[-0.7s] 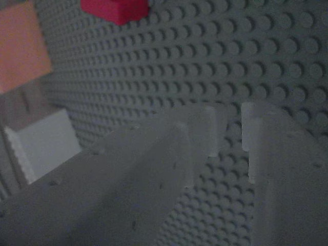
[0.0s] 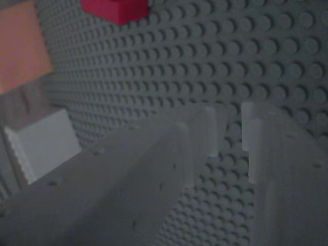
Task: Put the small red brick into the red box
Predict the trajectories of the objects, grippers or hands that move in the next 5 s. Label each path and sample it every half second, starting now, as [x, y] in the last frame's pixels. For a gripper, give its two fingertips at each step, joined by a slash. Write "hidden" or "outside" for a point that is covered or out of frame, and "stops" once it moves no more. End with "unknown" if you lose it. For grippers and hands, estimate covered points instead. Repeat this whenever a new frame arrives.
small red brick: [115, 6] [172, 33] [230, 59] [199, 100] [194, 118] [206, 123] [217, 127] [217, 127] [217, 127] [241, 122] [258, 73]
white robot gripper: [224, 124]/[243, 124] [224, 124]/[243, 124] [224, 124]/[243, 123] [162, 122]/[243, 123] [149, 121]/[243, 123] [169, 122]/[244, 123] [189, 123]/[244, 123] [189, 123]/[244, 123] [189, 123]/[244, 123] [169, 122]/[243, 123] [193, 122]/[242, 123]

